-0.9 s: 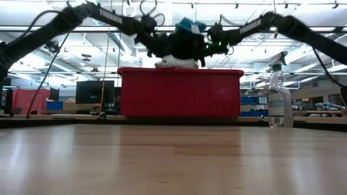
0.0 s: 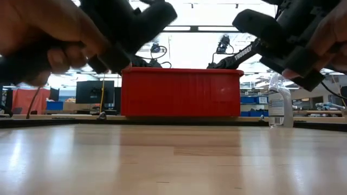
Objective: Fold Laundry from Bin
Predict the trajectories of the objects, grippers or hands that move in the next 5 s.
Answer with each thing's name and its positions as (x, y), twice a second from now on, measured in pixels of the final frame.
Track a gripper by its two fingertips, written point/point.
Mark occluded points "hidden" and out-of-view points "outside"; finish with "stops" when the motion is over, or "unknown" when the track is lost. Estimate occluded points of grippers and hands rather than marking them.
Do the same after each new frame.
robot's left gripper: (168, 103)/(171, 104) (165, 80)/(168, 80) (171, 54)/(173, 54) (175, 32)/(175, 32) (187, 37)/(187, 37) (169, 40)/(169, 40) (124, 48)/(124, 48) (104, 56)/(104, 56) (99, 54)/(99, 54) (98, 59)/(98, 58) (98, 59)/(98, 58)
robot's right gripper: (199, 107)/(199, 107) (208, 83)/(208, 83) (209, 53)/(210, 53) (222, 19)/(222, 19) (234, 14)/(234, 14) (250, 13)/(250, 13) (270, 20)/(270, 21) (269, 30)/(269, 31) (266, 41)/(266, 41) (265, 45)/(265, 46) (265, 45)/(265, 46)

